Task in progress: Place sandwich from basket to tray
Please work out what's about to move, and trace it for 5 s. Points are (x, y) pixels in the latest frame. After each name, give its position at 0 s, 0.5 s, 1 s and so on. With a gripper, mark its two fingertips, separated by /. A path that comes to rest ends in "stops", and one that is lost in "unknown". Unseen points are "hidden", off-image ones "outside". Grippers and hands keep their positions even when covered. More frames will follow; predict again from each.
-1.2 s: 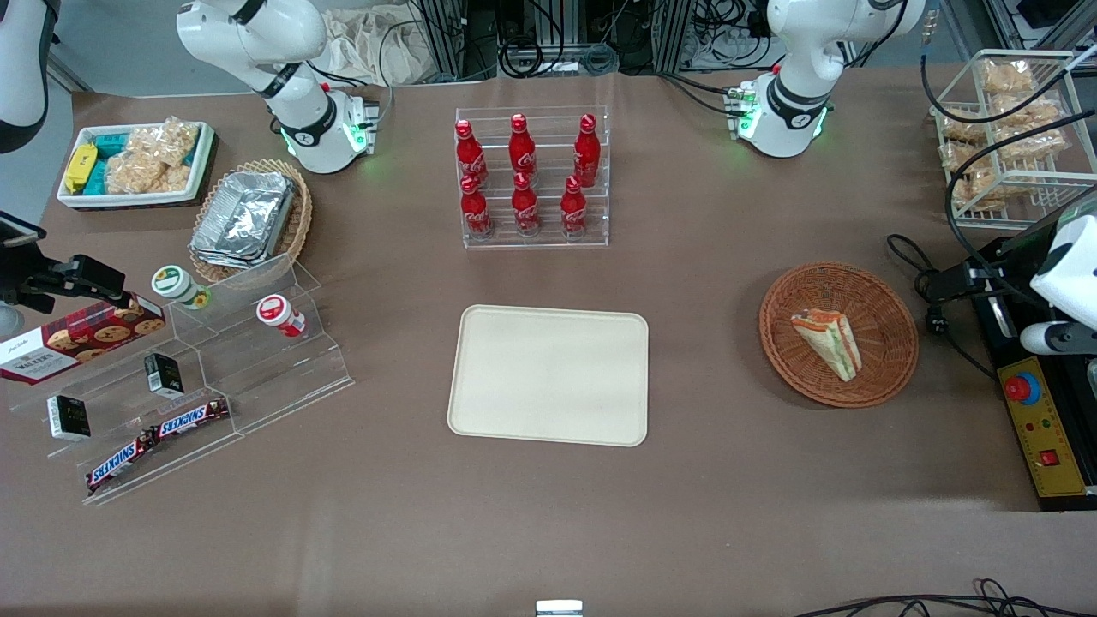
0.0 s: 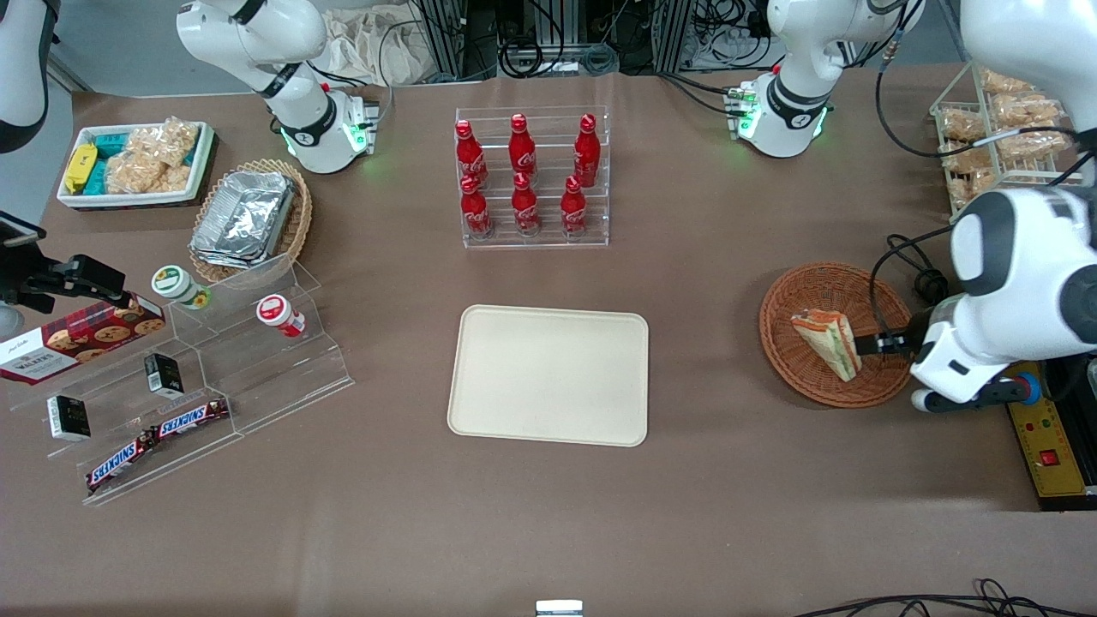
wrapped triangular sandwich: (830, 341) (830, 341) (830, 341) (830, 341) (835, 341) (809, 336) (742, 326) hidden hidden hidden hidden
gripper: (863, 349)/(918, 340) (834, 365)/(879, 345) (824, 361)/(864, 338) (827, 354)/(854, 337) (838, 346)/(846, 342) (844, 352)/(852, 348) (746, 338)/(755, 336) (672, 340)/(681, 339) (637, 361)/(645, 361) (621, 375)/(629, 375) (608, 371)/(637, 371)

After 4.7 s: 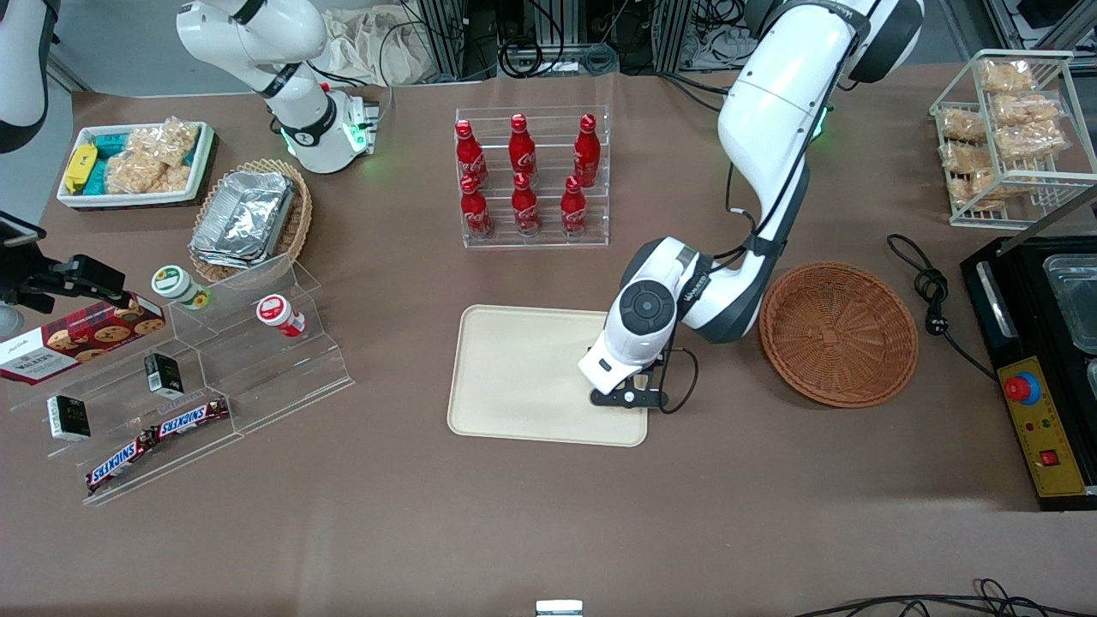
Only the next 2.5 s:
gripper: (616, 373)/(626, 373) (612, 362)/(653, 362) (691, 336)/(744, 338) (810, 317)/(872, 321) (884, 306)/(954, 310) (891, 303)/(962, 307)

